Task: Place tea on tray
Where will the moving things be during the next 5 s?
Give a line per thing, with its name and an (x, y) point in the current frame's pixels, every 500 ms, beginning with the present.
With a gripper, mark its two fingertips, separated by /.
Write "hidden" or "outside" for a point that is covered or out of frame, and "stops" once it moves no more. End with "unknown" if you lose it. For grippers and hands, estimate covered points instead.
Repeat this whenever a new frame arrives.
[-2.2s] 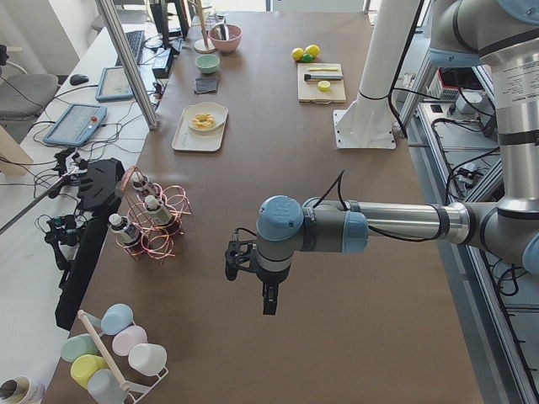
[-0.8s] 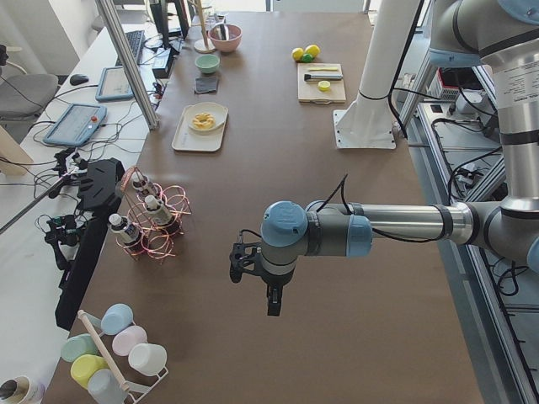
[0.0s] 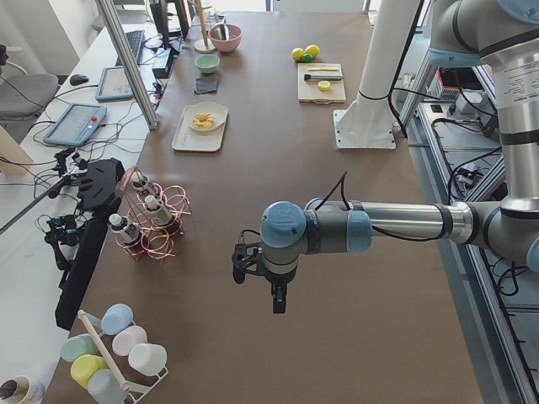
robot's left gripper: (278, 307)/(278, 274) (277, 305)/(277, 273) (276, 304)/(277, 272) (272, 302)/(274, 270) (232, 267)/(239, 237) (178, 228)/(192, 202) (150, 203)/(166, 181) (135, 193)/(150, 173) (138, 196)/(151, 176) (141, 205)/(152, 186) (143, 209)/(152, 193)

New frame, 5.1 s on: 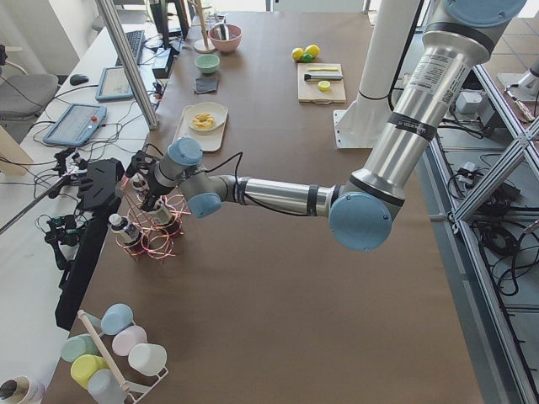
tea bottle with white cap: (163, 215) (163, 215) (163, 213) (159, 202) (154, 189) (185, 161) (217, 133) (244, 110) (257, 106) (259, 110) (261, 113)
robot's left gripper: (144, 209)/(152, 194) (145, 209)/(152, 197) (148, 203)/(151, 196) (138, 190)/(142, 182) (135, 172)/(139, 164) (163, 145)/(167, 137) (213, 109)/(216, 103) (235, 89)/(238, 84) (250, 90)/(252, 86) (253, 97)/(255, 92) (252, 101)/(256, 94)

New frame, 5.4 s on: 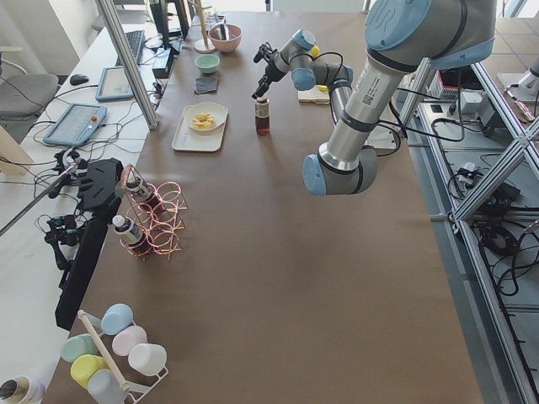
tea bottle with white cap: (262, 116) hidden hidden hidden hidden (262, 116) (262, 116) (259, 114) (243, 116) (223, 118) (211, 121)
robot's left gripper: (253, 99)/(259, 86) (249, 105)/(256, 92) (233, 129)/(244, 116) (214, 168)/(227, 152) (207, 191)/(222, 173) (209, 197)/(224, 179) (210, 199)/(225, 181) (210, 201)/(225, 183) (207, 211)/(222, 192) (206, 237)/(220, 213) (207, 266)/(222, 239)
robot's right gripper: (265, 5)/outside (257, 18)/(257, 14) (256, 46)/(260, 41) (266, 77)/(270, 70) (265, 92)/(269, 85) (261, 99)/(264, 91) (258, 101)/(261, 94) (257, 99)/(258, 95) (238, 98)/(239, 93) (216, 101)/(217, 96) (197, 106)/(198, 101)

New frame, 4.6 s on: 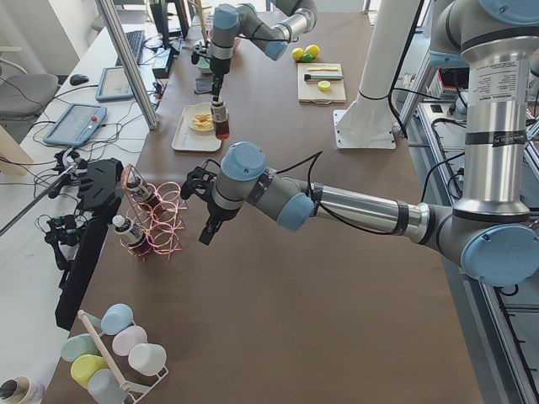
tea bottle with white cap: (220, 119) (210, 122) (200, 124) (193, 126) stops
robot's left gripper: (205, 242)/(220, 217) (207, 268)/(222, 240) (209, 273)/(223, 244) (209, 274)/(223, 245) (220, 276)/(227, 245) (233, 277)/(235, 245) (248, 271)/(250, 240) (260, 262)/(263, 233) (265, 254)/(269, 226) (265, 268)/(269, 239) (275, 299)/(278, 267)
robot's right gripper: (213, 103)/(214, 98) (194, 106)/(196, 101) (187, 107)/(189, 102) (185, 108)/(190, 97) (185, 88)/(188, 76) (194, 59)/(194, 48) (209, 36)/(207, 27) (230, 10)/(228, 2) outside outside (257, 8)/(254, 1)

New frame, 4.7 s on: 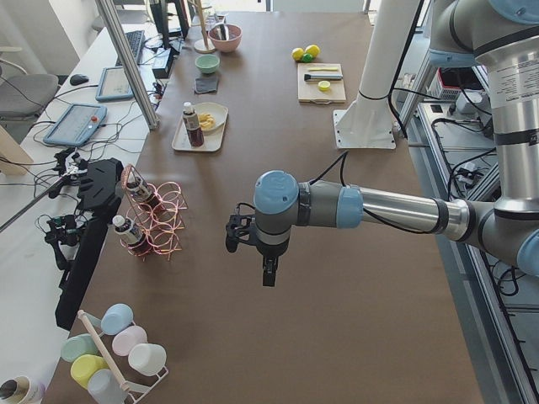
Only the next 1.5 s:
robot's left gripper: (269, 283)/(272, 252) (275, 303)/(279, 271) stops

